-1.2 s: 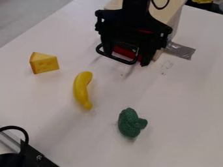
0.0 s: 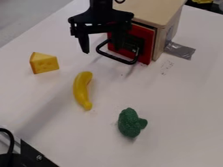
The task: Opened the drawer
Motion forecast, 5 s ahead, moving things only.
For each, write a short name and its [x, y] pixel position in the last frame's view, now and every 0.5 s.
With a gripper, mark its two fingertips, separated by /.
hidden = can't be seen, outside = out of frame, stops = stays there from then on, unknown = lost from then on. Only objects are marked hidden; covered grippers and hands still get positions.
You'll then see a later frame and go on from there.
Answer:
red wooden drawer with black handle: [129, 42] [129, 42] [129, 42] [130, 40] [132, 39] [131, 40] [128, 45] [126, 47] [125, 48] [124, 50] [123, 51]
black robot gripper: [86, 53]/[117, 50] [90, 58]/[118, 55] [94, 63]/[119, 60] [96, 63]/[117, 59] [98, 58]/[114, 53] [100, 61]/[109, 58] [94, 71]/[102, 69] [90, 76]/[99, 73] [87, 79]/[97, 76] [85, 83]/[94, 79] [82, 86]/[92, 83]

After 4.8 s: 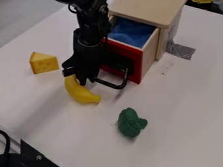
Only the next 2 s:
yellow toy banana: [79, 91] [76, 94] stops
black robot gripper: [83, 85]/[92, 82] [83, 89]/[99, 85] [84, 92]/[107, 87] [88, 76]/[116, 75] [97, 53]/[128, 57]

